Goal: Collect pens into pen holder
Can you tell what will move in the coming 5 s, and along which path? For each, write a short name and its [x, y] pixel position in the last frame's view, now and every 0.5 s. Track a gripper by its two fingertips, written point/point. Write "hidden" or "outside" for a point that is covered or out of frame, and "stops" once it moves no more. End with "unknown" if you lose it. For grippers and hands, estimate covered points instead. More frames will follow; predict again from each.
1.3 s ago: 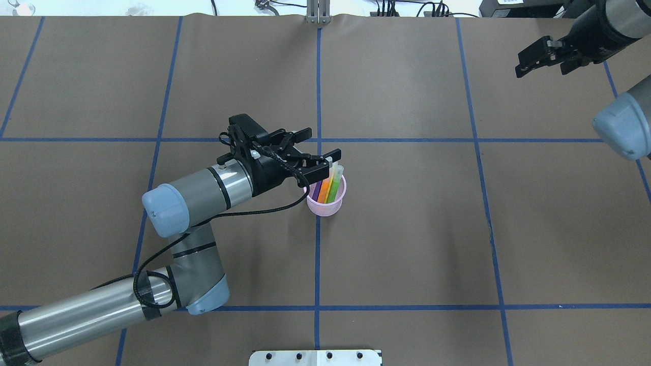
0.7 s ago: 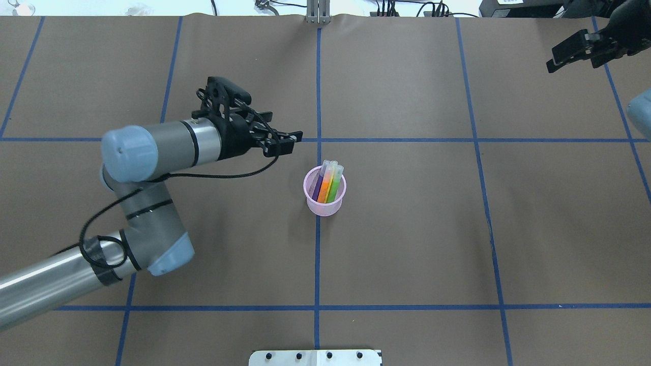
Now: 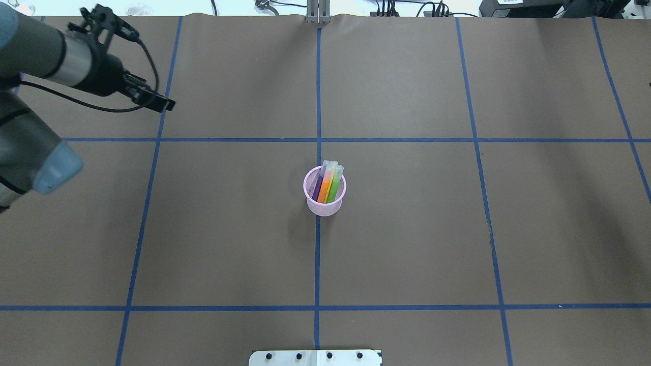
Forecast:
robot's left gripper: [145, 86]/[172, 106] [14, 68]/[43, 85] outside outside outside outside stops

